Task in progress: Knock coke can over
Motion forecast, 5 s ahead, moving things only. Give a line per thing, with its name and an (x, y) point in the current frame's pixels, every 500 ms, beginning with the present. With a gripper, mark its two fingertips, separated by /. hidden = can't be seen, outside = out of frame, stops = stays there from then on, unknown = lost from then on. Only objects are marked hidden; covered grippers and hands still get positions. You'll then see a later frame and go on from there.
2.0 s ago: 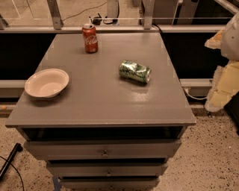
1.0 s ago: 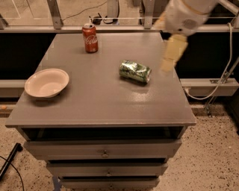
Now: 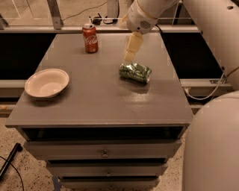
red coke can: (90, 38) (90, 38) (90, 38) (90, 38) (90, 38) (90, 38) (90, 38) (90, 39) (88, 39) (85, 36) (80, 28)
robot gripper: (127, 63)/(118, 25) (119, 57)/(118, 19) (107, 47)/(117, 11) (99, 46)/(108, 15) (90, 44)/(99, 19) (84, 44)/(93, 22) (83, 46)/(92, 24) (80, 48)/(88, 29) (81, 44)/(84, 35) (79, 42)/(82, 32) (74, 35)/(77, 25)

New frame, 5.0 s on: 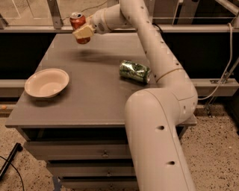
red coke can: (80, 28) (83, 15) (92, 4) (90, 7) (93, 15) (98, 26) (100, 37) (108, 47) (112, 60) (114, 72) (113, 78)
robot gripper: (74, 35)/(77, 25) (76, 22)/(80, 13) (85, 13)/(88, 3) (83, 15)/(86, 5) (87, 25)/(90, 14) (91, 35)/(95, 24) (94, 46)/(97, 35) (101, 58)/(104, 45) (106, 71)/(109, 58) (108, 83)/(111, 69) (109, 89)/(111, 75)

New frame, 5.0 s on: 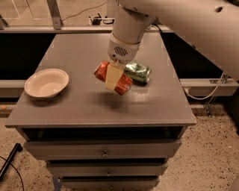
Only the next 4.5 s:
red coke can: (113, 78) (111, 79) (109, 83) (109, 84) (109, 84) (109, 81) (109, 79) (112, 76) stops
robot gripper: (109, 89)/(111, 75) (107, 91)/(110, 77) (107, 94)/(109, 81) (107, 96)/(109, 82) (107, 95)/(109, 81) (105, 99)/(110, 73) (104, 103)/(111, 64) (108, 95)/(115, 57) (117, 77)/(123, 42) (123, 65)/(128, 31)

